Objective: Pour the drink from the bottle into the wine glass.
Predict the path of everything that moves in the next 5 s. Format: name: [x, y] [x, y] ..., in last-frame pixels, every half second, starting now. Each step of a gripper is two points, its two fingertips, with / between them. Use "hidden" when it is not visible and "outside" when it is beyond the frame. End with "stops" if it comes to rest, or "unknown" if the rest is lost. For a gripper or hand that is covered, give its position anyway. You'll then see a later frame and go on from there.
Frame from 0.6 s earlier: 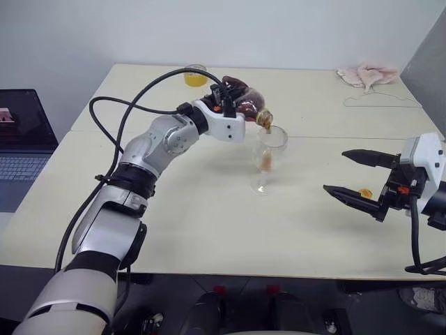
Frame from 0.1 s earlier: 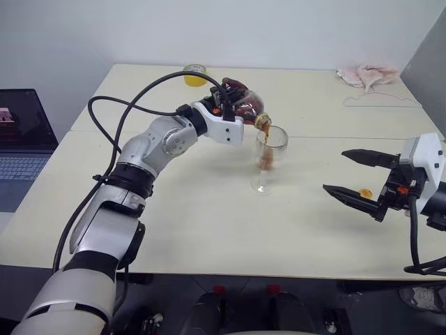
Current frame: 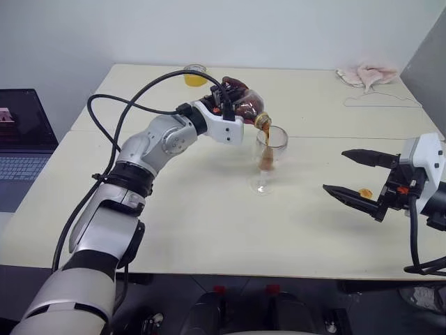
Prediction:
plastic drink bottle with red label: [244, 101] [244, 100] [243, 98] [244, 96] [249, 89] [201, 87] [169, 135] [163, 151] stops
left gripper: [246, 89]/[240, 110] [246, 87]/[240, 109] [246, 85]/[240, 107] [246, 82]/[241, 104] [245, 76]/[246, 97] [190, 91]/[212, 96] [159, 138]/[180, 140] [153, 153]/[174, 154] [139, 151]/[178, 153] [136, 150]/[175, 157] [144, 145]/[176, 162]
right gripper: [341, 154]/[323, 186] [341, 153]/[323, 185] [341, 153]/[323, 185] [341, 153]/[323, 185] [341, 152]/[322, 184] [328, 150]/[311, 184] [313, 134]/[301, 171] [307, 131]/[298, 170] [307, 132]/[298, 170] [309, 135]/[299, 171] [318, 137]/[309, 172]

